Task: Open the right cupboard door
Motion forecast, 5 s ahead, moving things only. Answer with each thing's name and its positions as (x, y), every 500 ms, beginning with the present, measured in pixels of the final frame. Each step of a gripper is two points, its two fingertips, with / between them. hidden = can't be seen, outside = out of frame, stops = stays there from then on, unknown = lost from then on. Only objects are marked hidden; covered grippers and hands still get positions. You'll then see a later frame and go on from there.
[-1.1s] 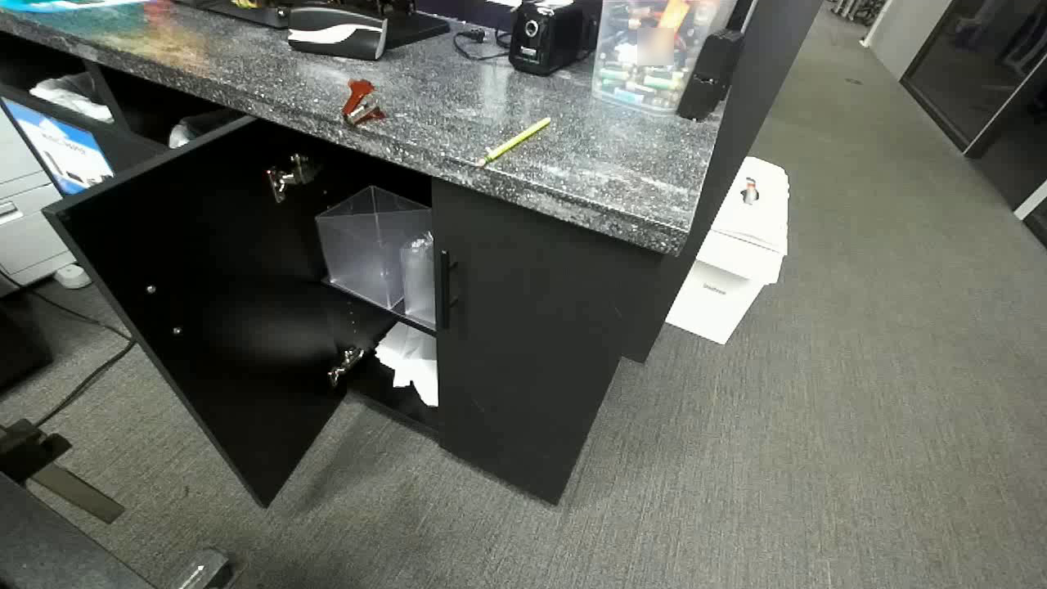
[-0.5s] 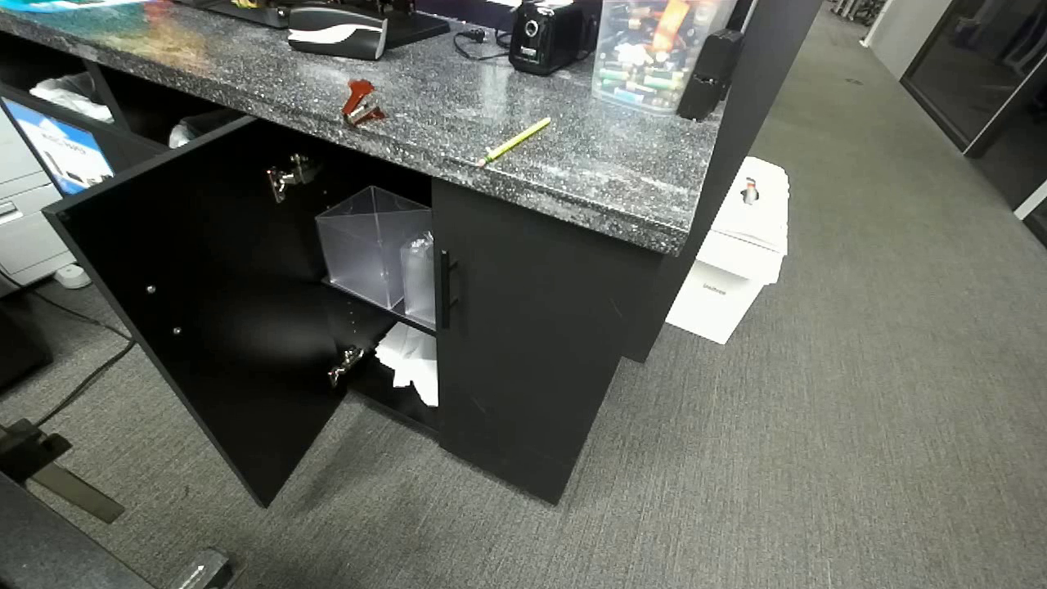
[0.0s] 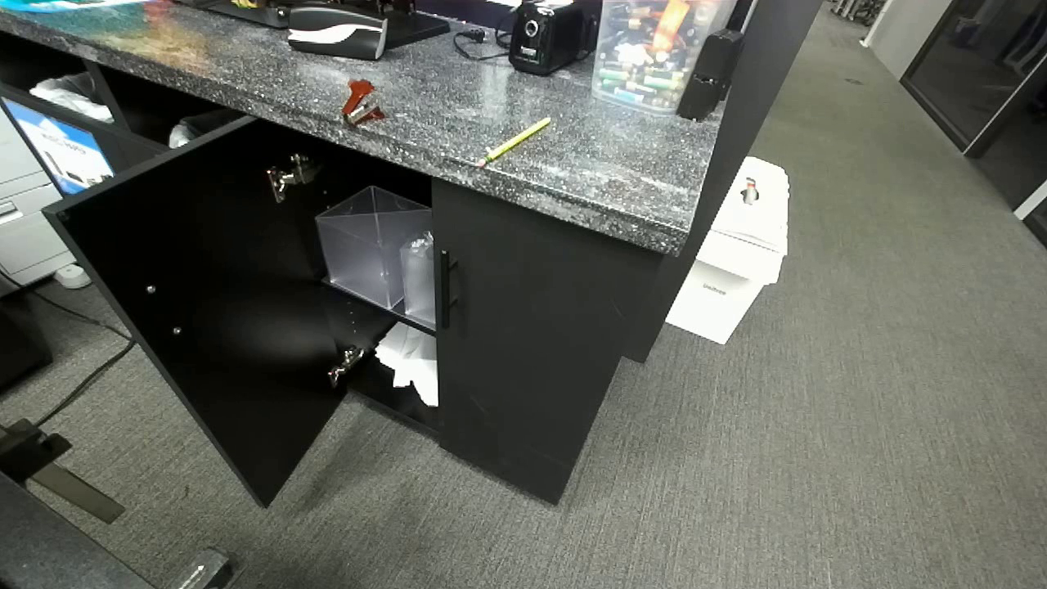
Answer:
black cupboard door with bar handle: (528, 337) (528, 337) (528, 337) (528, 337) (528, 337) (528, 337) (528, 337) (528, 337) (524, 344) (515, 359) (509, 375)
black robot gripper: outside outside outside (314, 131)/(373, 160) (365, 205)/(419, 231) (415, 278)/(465, 301) (427, 286)/(464, 303) (435, 290)/(459, 299) (433, 296)/(447, 302) (421, 333)/(436, 335) (414, 376)/(430, 378)

